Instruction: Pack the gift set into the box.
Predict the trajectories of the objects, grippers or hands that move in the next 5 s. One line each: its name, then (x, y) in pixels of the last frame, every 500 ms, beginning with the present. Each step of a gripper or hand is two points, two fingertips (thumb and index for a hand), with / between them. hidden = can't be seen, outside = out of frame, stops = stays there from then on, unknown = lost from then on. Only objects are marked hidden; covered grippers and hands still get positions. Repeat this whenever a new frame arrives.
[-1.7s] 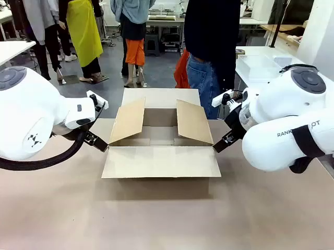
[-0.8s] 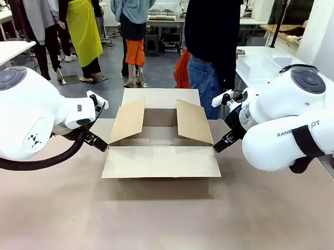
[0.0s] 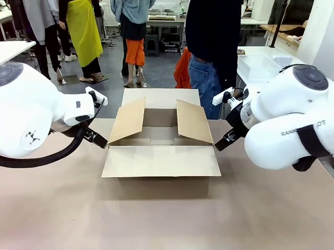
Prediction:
small white case: (282, 60) (282, 60) (282, 60) (282, 60) (283, 58) (275, 53) hidden hidden hidden hidden hidden
hand on the left: (239, 97)/(235, 101) (238, 98)/(233, 102) (236, 98)/(231, 103) (233, 99)/(228, 104) (230, 100)/(225, 104) (233, 99)/(228, 104) (233, 99)/(228, 104) outside outside outside (222, 103)/(218, 107)
hand on the right: outside outside outside (280, 50)/(291, 46) (287, 58)/(295, 51) (276, 56)/(286, 47) (253, 59)/(263, 54) (247, 58)/(254, 56) (249, 55)/(256, 53) outside outside
robot's left gripper: (104, 147)/(86, 135) (89, 111)/(67, 100) (7, 79)/(4, 83) outside outside outside (108, 110)/(94, 113) (114, 106)/(98, 111) (132, 105)/(111, 103) (150, 94)/(125, 90) (150, 96)/(125, 93)
robot's right gripper: (235, 135)/(218, 147) (255, 111)/(235, 122) outside/(331, 75) outside outside outside/(332, 90) (225, 117)/(204, 114) (210, 125)/(189, 126) stops

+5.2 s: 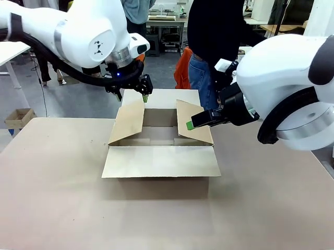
hand on the right: outside (251, 54)/(258, 51) (250, 54)/(257, 52) outside outside outside (277, 41)/(286, 35) outside outside outside (275, 81)/(280, 81)
robot's left gripper: (146, 100)/(122, 98) (151, 107)/(128, 107) (147, 118)/(124, 115) (138, 109)/(114, 104) (124, 100)/(99, 96) (104, 98)/(78, 98) (96, 105)/(76, 108) stops
robot's right gripper: (210, 125)/(189, 126) (210, 125)/(189, 126) (210, 125)/(189, 126) (210, 125)/(189, 126) (210, 125)/(189, 126) (210, 125)/(189, 126) (210, 125)/(189, 126) (210, 125)/(189, 127) (205, 113)/(180, 116) (210, 119)/(185, 125) (195, 114)/(171, 118)

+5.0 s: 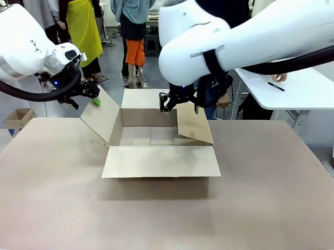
white plastic basket: (259, 67) hidden hidden (259, 67) hidden hidden hidden hidden (234, 76) (225, 74) (197, 69)
small white case: hidden hidden hidden hidden hidden hidden hidden hidden hidden (220, 68) (203, 60)
hand on the left: (229, 103)/(224, 107) (227, 104)/(222, 108) (227, 104)/(222, 108) (228, 103)/(223, 107) outside outside outside outside (214, 70)/(219, 80) (201, 64)/(205, 73) (168, 56)/(165, 63)
hand on the right: (275, 81)/(280, 81) (278, 77)/(284, 77) outside (260, 64)/(267, 65) outside outside outside outside outside outside outside
robot's right gripper: (195, 114)/(171, 118) (199, 120)/(176, 125) (207, 114)/(183, 119) (227, 108)/(202, 112) (249, 116)/(222, 116) (249, 124)/(222, 121) stops

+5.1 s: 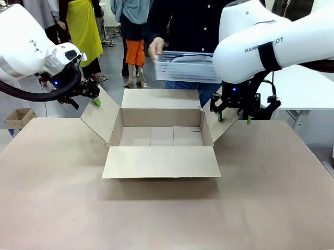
white plastic basket: (190, 67) (158, 103) (159, 125) (159, 133) (159, 133) (159, 133) (159, 133) (159, 133) (159, 133) hidden hidden
grey zippered pencil case: (195, 64) (163, 104) (164, 131) (165, 141) (165, 141) (165, 141) (165, 141) (165, 141) (165, 141) hidden hidden
black pen: hidden (129, 101) (132, 128) (131, 139) (130, 139) (130, 139) (130, 139) (130, 139) hidden hidden hidden
small white case: (198, 58) (170, 91) (170, 115) (170, 125) (170, 125) (170, 125) (170, 125) (170, 125) (170, 125) hidden hidden
hand on the left: (160, 55)/(156, 61) (137, 81)/(120, 87) (140, 104)/(125, 111) (150, 100)/(139, 108) outside outside outside (120, 99)/(121, 109) (136, 106)/(136, 121) (133, 117)/(132, 133) (130, 128)/(128, 145)
hand on the right: outside (195, 85)/(201, 99) (190, 104)/(201, 117) (193, 102)/(202, 112) (199, 101)/(205, 109) (203, 110)/(208, 116) (209, 107)/(212, 113) (210, 100)/(208, 109) (198, 104)/(189, 113) (195, 108)/(187, 113) (192, 111)/(184, 113)
robot's left gripper: (99, 104)/(78, 107) (99, 104)/(78, 107) (99, 104)/(78, 107) (99, 104)/(78, 107) (95, 81)/(80, 89) (22, 62)/(39, 83) (17, 68)/(35, 90) (15, 64)/(34, 87) stops
robot's right gripper: (248, 123)/(222, 120) (248, 123)/(222, 120) (248, 123)/(222, 120) (248, 123)/(222, 120) (245, 105)/(219, 97) (278, 107)/(269, 82) (291, 117)/(291, 90) (289, 114)/(287, 87) stops

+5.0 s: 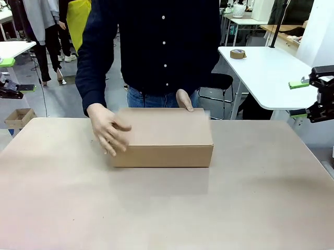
brown cardboard box: (161, 137) (163, 142) (164, 149) stops
hand on the left: (130, 128)/(128, 145) (137, 126)/(125, 142) (141, 117)/(123, 126) (147, 115)/(128, 121) (147, 115)/(127, 126) stops
hand on the right: (192, 111)/(184, 113) (172, 117)/(181, 119) (187, 129)/(197, 137) (189, 129)/(200, 141) (185, 118)/(197, 130) (185, 116)/(196, 128) stops
robot's left gripper: (15, 65)/(34, 87) (15, 65)/(34, 87) (15, 65)/(34, 87) (15, 65)/(34, 87) (15, 65)/(34, 87) (53, 67)/(67, 84) (123, 87)/(131, 91) (131, 92)/(142, 82) (111, 92)/(124, 68) (119, 105)/(130, 85) (133, 126)/(140, 108)
robot's right gripper: (290, 114)/(288, 87) (290, 114)/(288, 87) (290, 114)/(288, 87) (290, 114)/(288, 87) (290, 114)/(288, 87) (244, 113)/(233, 95) (192, 114)/(177, 110) (173, 101)/(170, 110) (174, 86)/(180, 102) (173, 88)/(181, 106) (182, 120)/(191, 135)

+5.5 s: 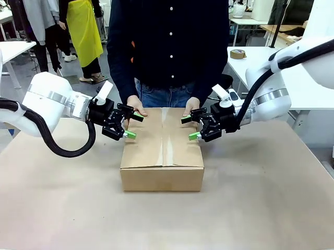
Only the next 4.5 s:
brown tape roll: (238, 54) (238, 54) (238, 54) (238, 54) (238, 54) (238, 54) (238, 54) (237, 55) (206, 63) (179, 68)
hand on the left: (147, 115)/(127, 127) (147, 115)/(127, 127) (147, 115)/(127, 127) (145, 113)/(127, 122) (146, 110)/(132, 118) outside (191, 110)/(185, 114) (213, 86)/(208, 91) (205, 65)/(207, 73) (169, 60)/(168, 65)
hand on the right: (185, 116)/(197, 127) (185, 116)/(197, 127) (185, 116)/(197, 126) (187, 114)/(196, 121) (184, 110)/(193, 117) (206, 92)/(212, 95) (227, 54)/(230, 50) (233, 53)/(240, 52) (204, 57)/(213, 64) (176, 55)/(183, 68)
robot's left gripper: (137, 137)/(144, 119) (135, 143)/(142, 126) (134, 148)/(142, 131) stops

